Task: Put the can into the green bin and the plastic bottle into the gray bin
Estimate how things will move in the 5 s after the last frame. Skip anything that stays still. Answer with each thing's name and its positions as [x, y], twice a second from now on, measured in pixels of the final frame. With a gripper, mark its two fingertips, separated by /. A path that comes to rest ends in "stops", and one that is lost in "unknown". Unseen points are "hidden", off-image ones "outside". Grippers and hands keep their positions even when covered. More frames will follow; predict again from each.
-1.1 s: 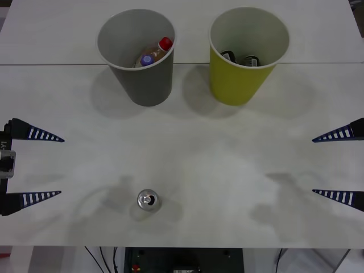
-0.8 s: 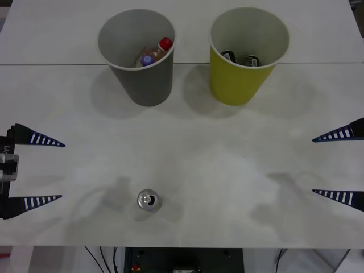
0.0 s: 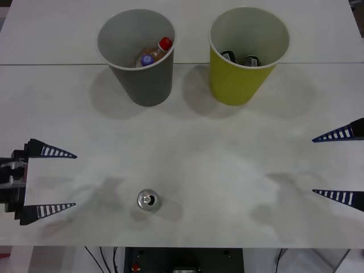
dark drink can with silver top: [148, 201] [148, 201] [148, 201] [148, 201] [148, 201] [148, 201] [148, 201] [148, 200] [142, 190] [135, 177] [130, 162]
left gripper: [77, 157]/[76, 204] [87, 165]/[87, 210] [98, 169]/[100, 213] [118, 176]/[122, 220] [134, 180]/[139, 222] [146, 180]/[153, 221] [155, 178]/[163, 219] [159, 186]/[163, 209] [154, 181]/[157, 196] [145, 167]/[148, 182] [139, 153]/[141, 168]

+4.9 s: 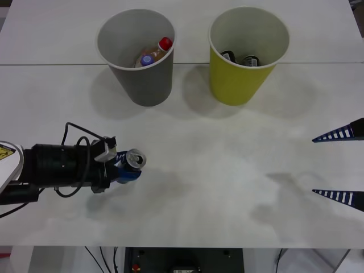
dark drink can with silver top: [130, 166] [131, 148] [155, 120] [189, 74] [230, 29] [254, 11] [258, 8] [254, 43] [252, 53] stops
left gripper: [139, 156]/[142, 172] [140, 142]/[142, 155] [164, 112]/[169, 128] [197, 68]/[204, 85] [238, 20]/[246, 35] [264, 1]/[271, 12] [268, 0]/[276, 9] [252, 5]/[262, 30] [174, 9]/[193, 41] [121, 36]/[131, 80] [96, 79]/[98, 128]

